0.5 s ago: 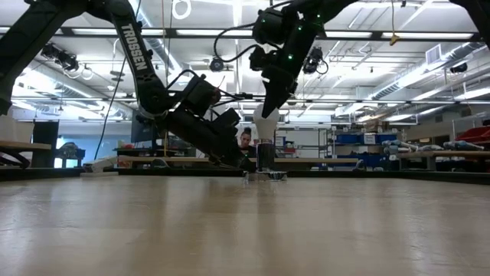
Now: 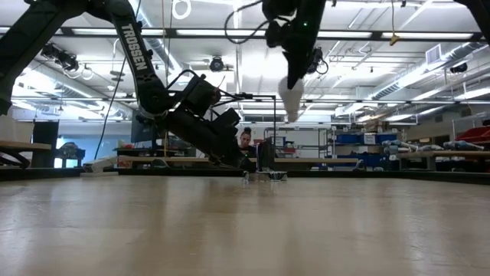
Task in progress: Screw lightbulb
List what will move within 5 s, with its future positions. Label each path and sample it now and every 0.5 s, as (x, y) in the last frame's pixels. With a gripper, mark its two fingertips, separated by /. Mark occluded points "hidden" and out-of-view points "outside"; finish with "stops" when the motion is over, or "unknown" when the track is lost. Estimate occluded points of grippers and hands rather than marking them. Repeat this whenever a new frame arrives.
white light bulb: (291, 97) (302, 122) (313, 148) (325, 168) (334, 168) (330, 168) (319, 168) (315, 168) (312, 168) (318, 168) (328, 168)
robot's left gripper: (253, 175)/(253, 175) (253, 175)/(253, 175) (253, 174)/(253, 174) (254, 173)/(254, 173) (253, 161)/(253, 161) (255, 157)/(255, 157) (258, 145)/(258, 145) (261, 126)/(261, 126) (263, 121)/(263, 121) (262, 120)/(262, 120) (262, 110)/(262, 110)
robot's right gripper: (289, 89)/(291, 90) (306, 127)/(309, 132) (294, 148)/(301, 152) (295, 151)/(305, 153) (303, 134)/(303, 134) (305, 125)/(305, 125) (321, 110)/(321, 110) (348, 110)/(348, 110) (370, 109)/(370, 110) (381, 93)/(381, 93) (386, 69)/(386, 69)

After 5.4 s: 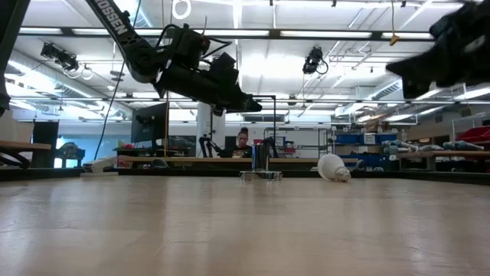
white light bulb: (333, 168) (323, 168) (314, 168) (316, 168) (318, 168) (322, 168) (329, 168) (328, 168) (319, 168) (313, 168) (312, 168)
robot's left gripper: (261, 107)/(261, 107) (254, 103)/(254, 103) (212, 87)/(212, 87) (184, 91)/(184, 91) (158, 91)/(158, 91) (133, 89)/(133, 89) (133, 87)/(132, 87) (134, 81)/(134, 80) stops
robot's right gripper: (387, 66)/(387, 66) (381, 77)/(381, 78) (381, 80)/(380, 80) (380, 84)/(379, 85) (380, 84)/(379, 85) (380, 84)/(379, 85) (380, 82)/(379, 83) (379, 78)/(378, 79) stops

